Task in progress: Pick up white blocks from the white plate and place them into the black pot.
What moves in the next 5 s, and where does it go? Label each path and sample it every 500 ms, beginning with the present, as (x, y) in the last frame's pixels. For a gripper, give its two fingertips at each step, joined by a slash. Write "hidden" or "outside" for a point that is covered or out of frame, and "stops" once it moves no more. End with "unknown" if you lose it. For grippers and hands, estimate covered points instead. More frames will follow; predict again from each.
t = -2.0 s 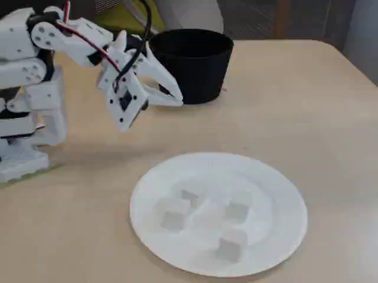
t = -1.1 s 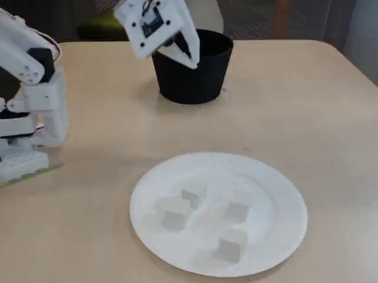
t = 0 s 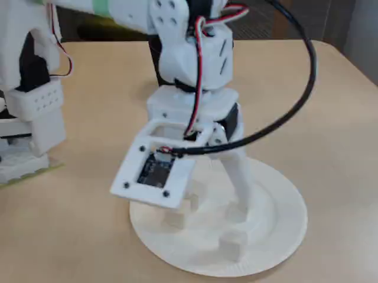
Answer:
white block: (232, 245) (233, 248) (238, 243) (242, 238) (239, 236) (235, 177) (233, 30) hidden hidden hidden hidden
gripper: (192, 195)/(242, 206) (188, 226)/(230, 242) (196, 235)/(240, 251) (212, 230)/(260, 239) (223, 234)/(270, 238) (235, 232)/(251, 233) (255, 16)/(268, 8) (181, 35)/(190, 29) (197, 36)/(212, 22) (184, 111)/(184, 111) (136, 168)/(178, 176)

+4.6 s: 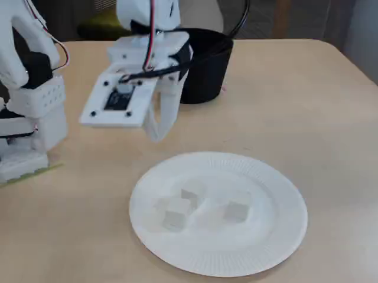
white block: (176, 215) (176, 215) (176, 215) (192, 139) (208, 63) (221, 2) hidden hidden hidden hidden hidden
gripper: (164, 136)/(164, 136) (135, 173)/(184, 183) (144, 198)/(198, 211) (175, 215)/(190, 218) (249, 137)/(263, 131) (206, 6)/outside (194, 21)/(200, 8) (205, 36)/(206, 35) (201, 130)/(205, 130) (200, 168)/(250, 171) (207, 184)/(258, 190)

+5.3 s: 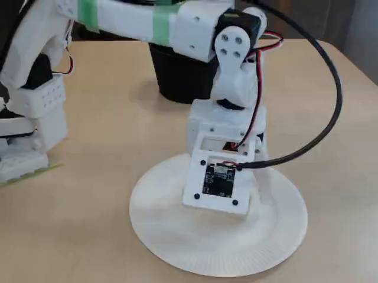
white block: (194, 194) (194, 194) (194, 194) (194, 194) (194, 194) (194, 194) (194, 194) (194, 194) (194, 194) (191, 193) (282, 70)
gripper: (207, 192)/(256, 201) (232, 202)/(247, 204) outside outside (188, 47)/(197, 37) (197, 31)/(198, 29) (176, 122)/(176, 122) (155, 156)/(201, 169) (151, 166)/(205, 190) (175, 192)/(192, 199) (285, 85)/(298, 74)

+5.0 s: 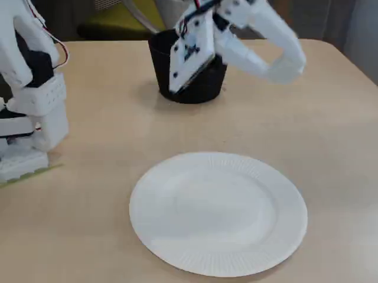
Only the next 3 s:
white block: (282, 70) (226, 1) hidden (195, 49) hidden hidden hidden
gripper: (285, 85)/(298, 74) outside (201, 0)/outside (189, 22)/(193, 10) (208, 9)/(212, 1) (196, 23)/(196, 23) (154, 104)/(154, 104)

